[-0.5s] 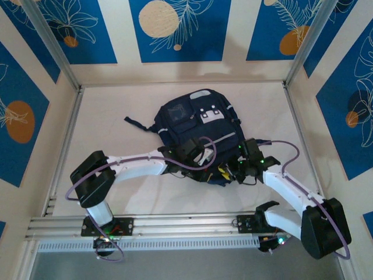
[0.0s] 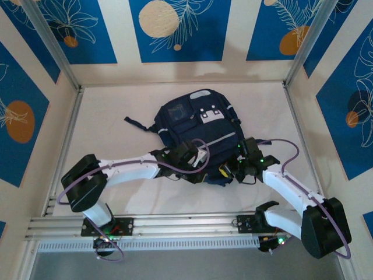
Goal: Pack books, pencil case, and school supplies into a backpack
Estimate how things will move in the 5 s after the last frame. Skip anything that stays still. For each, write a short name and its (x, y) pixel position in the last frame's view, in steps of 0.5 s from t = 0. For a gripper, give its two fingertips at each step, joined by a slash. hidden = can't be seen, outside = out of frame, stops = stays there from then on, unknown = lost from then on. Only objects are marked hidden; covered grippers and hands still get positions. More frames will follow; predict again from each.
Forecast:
robot's left gripper: (205, 178)/(205, 178) (200, 176)/(200, 176) (195, 176)/(195, 176) (199, 177)/(199, 177) (208, 179)/(208, 179) (214, 182)/(214, 182) (211, 183)/(211, 183) (204, 179)/(204, 179) (197, 176)/(197, 176) (188, 172)/(188, 172) (182, 168)/(182, 168)
robot's right gripper: (226, 167)/(226, 167) (230, 167)/(230, 167) (235, 160)/(239, 165) (230, 158)/(235, 168) (224, 165)/(229, 179) (226, 172)/(229, 178) (228, 176)/(229, 176) stops

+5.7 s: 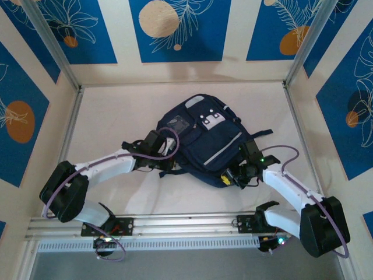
navy blue backpack: (203, 138) (194, 139) (185, 141) (180, 142) stops
robot's left gripper: (173, 163)/(173, 163) (160, 159)/(160, 159) (143, 148)/(143, 148) (136, 136)/(142, 135) (115, 133)/(136, 131) (105, 145)/(126, 144) (105, 141)/(125, 139) (112, 135)/(131, 136) (116, 128)/(135, 130) (112, 132)/(132, 133) (113, 132)/(132, 133)
robot's right gripper: (228, 176)/(228, 176) (201, 177)/(210, 182) (207, 162)/(220, 167) (216, 150)/(236, 156) (224, 126)/(247, 128) (225, 141)/(246, 137) (249, 143)/(270, 146) (251, 134)/(271, 138) (242, 132)/(260, 133) (243, 128)/(263, 131) (241, 130)/(260, 131)

